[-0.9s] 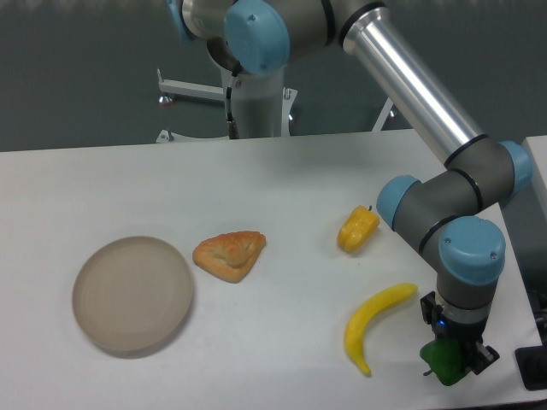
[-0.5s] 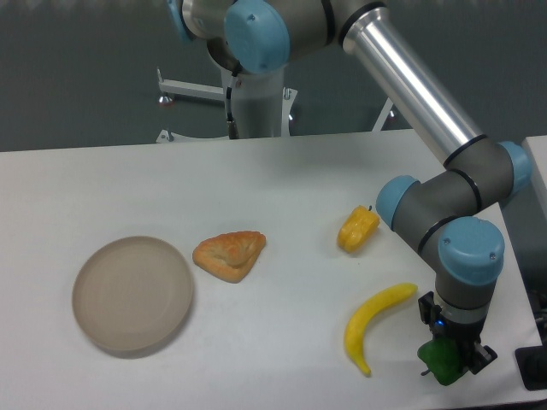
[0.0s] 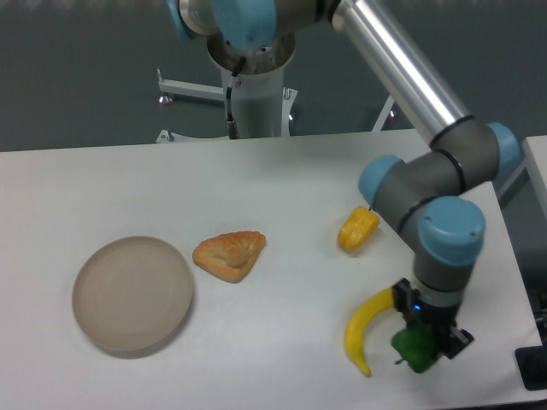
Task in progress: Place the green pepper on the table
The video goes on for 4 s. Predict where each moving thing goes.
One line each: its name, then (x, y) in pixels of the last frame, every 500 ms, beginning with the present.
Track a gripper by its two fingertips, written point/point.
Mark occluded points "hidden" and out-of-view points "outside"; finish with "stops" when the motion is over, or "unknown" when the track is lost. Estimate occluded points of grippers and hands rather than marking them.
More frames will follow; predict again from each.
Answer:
green pepper: (417, 346) (327, 328) (273, 335) (262, 351) (264, 354) stops
gripper: (434, 348)/(419, 335) (342, 327)/(325, 316) (277, 334)/(259, 327) (273, 352)/(257, 345) (277, 354)/(260, 347) (292, 356)/(248, 337) (322, 346)/(277, 324) (406, 326)/(362, 298) (432, 327)/(391, 296)

